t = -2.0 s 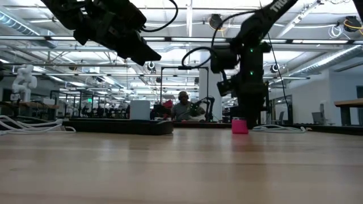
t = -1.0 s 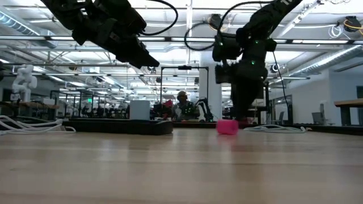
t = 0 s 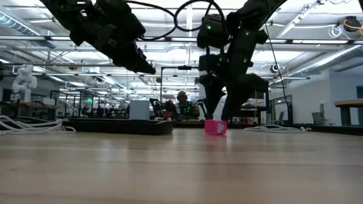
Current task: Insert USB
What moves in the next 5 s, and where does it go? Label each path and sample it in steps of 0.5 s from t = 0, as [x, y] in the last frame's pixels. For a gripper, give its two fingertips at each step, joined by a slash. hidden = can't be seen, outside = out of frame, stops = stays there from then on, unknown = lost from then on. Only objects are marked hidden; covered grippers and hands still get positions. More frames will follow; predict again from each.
pink charger cube: [216, 127] [212, 125] [191, 110] [186, 90] [181, 78] [167, 93] [163, 98] [178, 70] [196, 34] [198, 22] [198, 21]
black power strip: [117, 126] [117, 126] [117, 126] [119, 126] [150, 128] [175, 129] [187, 130] [175, 129] [171, 129] stops
white power adapter: [140, 110] [140, 110] [140, 110] [141, 110] [176, 110] [205, 110] [218, 110] [208, 110] [205, 110] stops
robot's left gripper: [153, 72]/[153, 72] [154, 74]/[153, 74] [117, 96]/[117, 97] [88, 117]/[88, 117] [121, 126]/[121, 126] [143, 130]/[143, 130] [154, 120]/[154, 120] [168, 104]/[168, 104] [184, 36]/[184, 35] [192, 34]/[190, 19] [197, 30]/[195, 15]
robot's right gripper: [223, 120]/[210, 116] [217, 128]/[211, 126] [188, 108]/[186, 108] [182, 83]/[182, 86] [177, 70]/[180, 73] [161, 85]/[165, 89] [159, 95]/[163, 98] [171, 66]/[174, 70] [196, 19]/[197, 26] [196, 15]/[197, 22] [196, 14]/[197, 21]

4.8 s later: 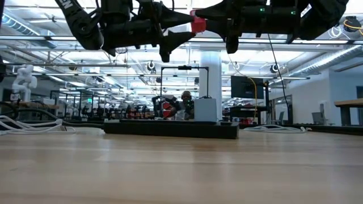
pink charger cube: [198, 22] [198, 20] [198, 19] [198, 27] [196, 39] [195, 48] [195, 50] [195, 50] [194, 47] [194, 42] [189, 54]
robot's left gripper: [195, 33]/[194, 18] [202, 29]/[201, 16] [202, 26]/[202, 17] [202, 33]/[201, 23] [198, 52]/[197, 45] [196, 60]/[195, 54] [196, 59]/[196, 53] [196, 59]/[195, 53] [196, 60]/[195, 53] [187, 77]/[187, 73] [129, 84]/[129, 84]
robot's right gripper: [196, 14]/[197, 21] [196, 13]/[197, 20] [196, 12]/[197, 19] [195, 17]/[196, 31] [202, 24]/[204, 34] [198, 37]/[199, 47] [196, 37]/[197, 48] [192, 44]/[192, 49] [193, 43]/[193, 49] [191, 34]/[192, 39] [187, 46]/[189, 50]

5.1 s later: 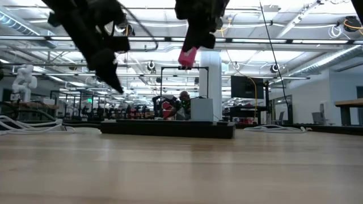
pink charger cube: [188, 57] [170, 92] [168, 103] [171, 105] [172, 105] [172, 108] [171, 110] [171, 111] [172, 112] [175, 112] [178, 112]
black power strip: [168, 129] [164, 129] [169, 129] [171, 129] [172, 129] [172, 129] [172, 129] [172, 129] [174, 129] [177, 129] [180, 129]
white power adapter: [202, 110] [199, 110] [203, 110] [205, 110] [207, 109] [207, 109] [207, 110] [208, 110] [209, 110] [213, 110] [216, 110]
robot's left gripper: [121, 93]/[121, 93] [105, 118]/[105, 118] [109, 130]/[109, 130] [112, 132]/[112, 132] [113, 132]/[113, 132] [114, 131]/[114, 131] [114, 131]/[114, 131] [114, 131]/[114, 131] [115, 131]/[115, 131] [115, 130]/[115, 130] [118, 128]/[118, 128]
robot's right gripper: [184, 51]/[186, 55] [164, 87]/[168, 90] [162, 101]/[166, 102] [169, 100]/[172, 101] [168, 100]/[171, 102] [168, 105]/[171, 106] [166, 115]/[169, 116] [170, 125]/[173, 125] [170, 129]/[173, 128] [167, 108]/[171, 109] [181, 97]/[182, 98]

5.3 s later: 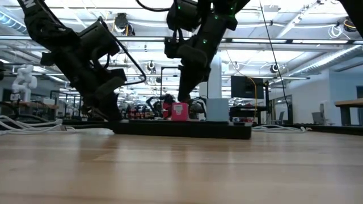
pink charger cube: [180, 112] [176, 112] [170, 112] stops
black power strip: [182, 129] [178, 129] [170, 129] stops
white power adapter: [217, 110] [212, 110] [204, 111] stops
white USB cable: [276, 129] [276, 129] [276, 129] [275, 129] [273, 129] [272, 129] [254, 110] [236, 92] [234, 80] [231, 76] [228, 73]
robot's left gripper: [122, 125]/[122, 125] [125, 121]/[125, 121] [130, 102]/[130, 102] [129, 104]/[129, 104] [129, 104]/[129, 104] [129, 104]/[129, 104] [129, 105]/[129, 105] [129, 105]/[129, 105] [131, 102]/[131, 102] [156, 28]/[155, 26] [183, 6]/outside
robot's right gripper: [179, 100]/[179, 100] [181, 107]/[181, 107] [190, 81]/[190, 81] [261, 117]/[260, 116] [259, 130]/[256, 127] [257, 130]/[257, 130] [230, 98]/[230, 98] [211, 70]/[211, 70] [200, 59]/[200, 59] [196, 12]/[196, 12] outside

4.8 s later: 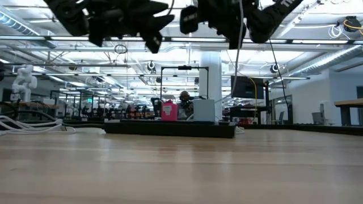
white USB cable: [228, 74] [228, 72] [228, 71] [227, 72] [226, 72] [226, 75] [226, 80] [225, 83] [222, 81] [220, 81] [223, 86]
robot's left gripper: [172, 16]/[166, 6] [190, 6]/outside [187, 18]/[180, 7] [185, 18]/[178, 9] [189, 16]/[183, 8] [190, 11]/[189, 11] [193, 17]/[193, 16] [194, 39]/[194, 39] [196, 31]/[196, 30] [196, 34]/[196, 34] [196, 34]/[197, 34]
robot's right gripper: outside outside outside [183, 18]/[183, 18] [182, 21]/[182, 21] [182, 22]/[182, 22] [197, 40]/[195, 45] [219, 32]/[219, 37] [191, 45]/[193, 50] [186, 40]/[188, 44] [187, 48]/[187, 48]

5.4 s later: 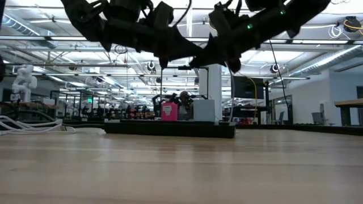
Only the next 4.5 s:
white USB cable: [225, 90] [223, 93] [221, 96] [223, 98] stops
robot's left gripper: [202, 49]/[202, 49] [206, 52]/[206, 52] [203, 66]/[204, 66] [208, 69]/[208, 69] [207, 71]/[208, 71] [207, 73]/[207, 73] [210, 70]/[211, 68] [200, 52]/[202, 47] [152, 112]/[152, 111] [152, 132]/[152, 132]
robot's right gripper: [189, 67]/[189, 67] [195, 77]/[195, 77] [192, 93]/[192, 93] [198, 99]/[198, 99] [200, 105]/[200, 105] [200, 107]/[200, 107] [200, 108]/[200, 108] [200, 108]/[200, 108] [199, 107]/[200, 107] [196, 105]/[196, 105]

